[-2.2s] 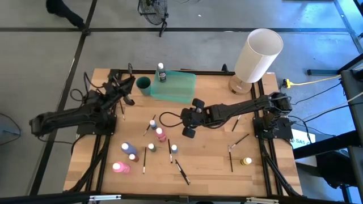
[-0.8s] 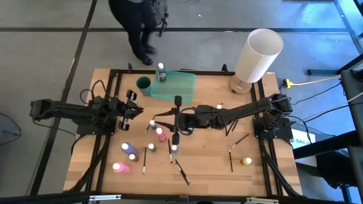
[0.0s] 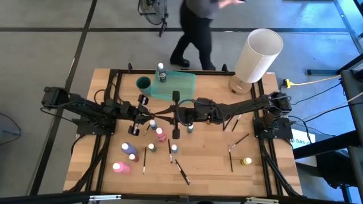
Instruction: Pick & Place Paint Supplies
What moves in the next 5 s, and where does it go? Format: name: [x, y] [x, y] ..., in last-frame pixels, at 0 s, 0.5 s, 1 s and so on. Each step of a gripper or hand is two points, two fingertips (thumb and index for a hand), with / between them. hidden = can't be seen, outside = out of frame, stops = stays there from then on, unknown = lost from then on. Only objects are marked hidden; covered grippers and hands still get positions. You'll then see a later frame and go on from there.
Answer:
thin black paintbrush: [153, 114] [153, 114] [151, 105] [149, 96] [147, 87] [139, 78] [140, 78] [142, 79] stops
human hand: [236, 1]/[243, 2] [281, 2]/[286, 7] outside outside outside outside outside outside outside outside outside
robot's left gripper: [155, 116]/[155, 117] [155, 116]/[155, 117] [154, 116]/[154, 117] [156, 111]/[156, 112] [148, 82]/[149, 83] [141, 76]/[142, 76] [142, 78]/[143, 79] [145, 80]/[146, 81] stops
robot's right gripper: [154, 116]/[154, 114] [154, 113]/[154, 113] [146, 113]/[146, 113] [148, 111]/[148, 111] [152, 127]/[152, 127] stops

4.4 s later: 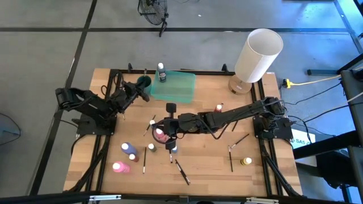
robot's left gripper: [145, 80]/[146, 81] [145, 79]/[146, 80] [145, 80]/[147, 80] [145, 79]/[146, 80] [145, 79]/[147, 81] [144, 77]/[148, 79] [145, 83]/[148, 86] [141, 82]/[144, 86] [140, 80]/[147, 87] [148, 86]/[153, 93] [135, 101]/[140, 108]
robot's right gripper: [152, 125]/[152, 125] [152, 125]/[152, 125] [152, 125]/[152, 125] [153, 125]/[153, 125] [155, 124]/[155, 124] [162, 117]/[162, 117] [166, 115]/[166, 115] [167, 115]/[167, 115] [167, 115]/[167, 115] [186, 110]/[186, 109] [207, 109]/[207, 109]

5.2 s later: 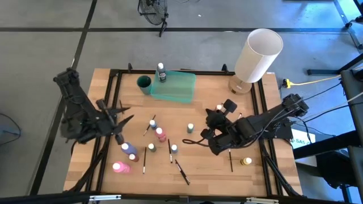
robot's left gripper: [131, 109]/[134, 115] [121, 131]/[121, 137] [117, 130]/[116, 136] [114, 119]/[114, 125] [114, 110]/[115, 117] [124, 107]/[125, 112] [145, 103]/[145, 104] [147, 106]/[147, 106] [145, 102]/[145, 103] [145, 98]/[147, 104] [147, 104]/[147, 111]
robot's right gripper: [207, 109]/[207, 109] [206, 107]/[206, 107] [206, 107]/[206, 107] [205, 105]/[205, 105] [205, 103]/[205, 103] [205, 103]/[205, 103] [205, 103]/[205, 103] [205, 104]/[205, 104] [202, 105]/[202, 105] stops

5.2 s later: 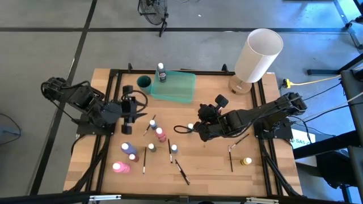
robot's left gripper: [147, 106]/[147, 113] [145, 102]/[144, 117] [132, 120]/[130, 134] [134, 122]/[133, 136] [131, 128]/[134, 140] [122, 135]/[127, 146] [119, 139]/[125, 150] [122, 139]/[128, 151] stops

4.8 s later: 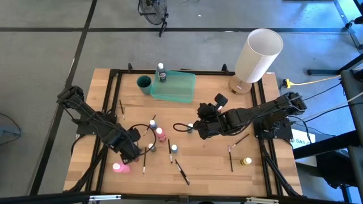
large purple paint bottle: hidden hidden hidden hidden hidden hidden [145, 135] [146, 139] [154, 131] [161, 113] [167, 93]
robot's left gripper: [123, 141]/[128, 152] [124, 141]/[128, 151] [124, 142]/[127, 151] [124, 144]/[126, 150] [125, 143]/[125, 148] [124, 139]/[123, 144] [138, 131]/[137, 136] [136, 135]/[135, 141] [143, 127]/[141, 133] [152, 92]/[151, 97] [164, 72]/[163, 77]

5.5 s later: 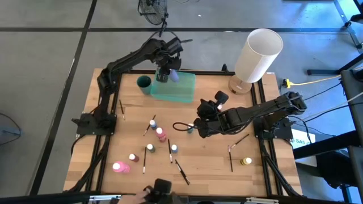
large purple paint bottle: [173, 74] [173, 72] [172, 73] [171, 75] [171, 76] [170, 77] [168, 78] stops
human hand: [146, 200]/[149, 191] [149, 192]/[149, 183] [151, 188]/[151, 180] [153, 185]/[154, 178] [154, 183]/[156, 176] [151, 184]/[153, 177] [147, 188]/[149, 181] [145, 193]/[145, 185] [144, 195]/[144, 188] [142, 197]/[141, 189] [139, 198]/[139, 190]
robot's left gripper: [170, 68]/[169, 72] [169, 65]/[168, 69] [169, 65]/[168, 68] [169, 68]/[168, 71] [170, 68]/[168, 72] [169, 68]/[167, 72] [166, 70]/[164, 74] [166, 71]/[166, 75] [165, 71]/[166, 75] [167, 74]/[168, 78] [161, 77]/[162, 80]
robot's right gripper: [202, 99]/[202, 99] [204, 95]/[204, 95] [205, 91]/[205, 91] stops

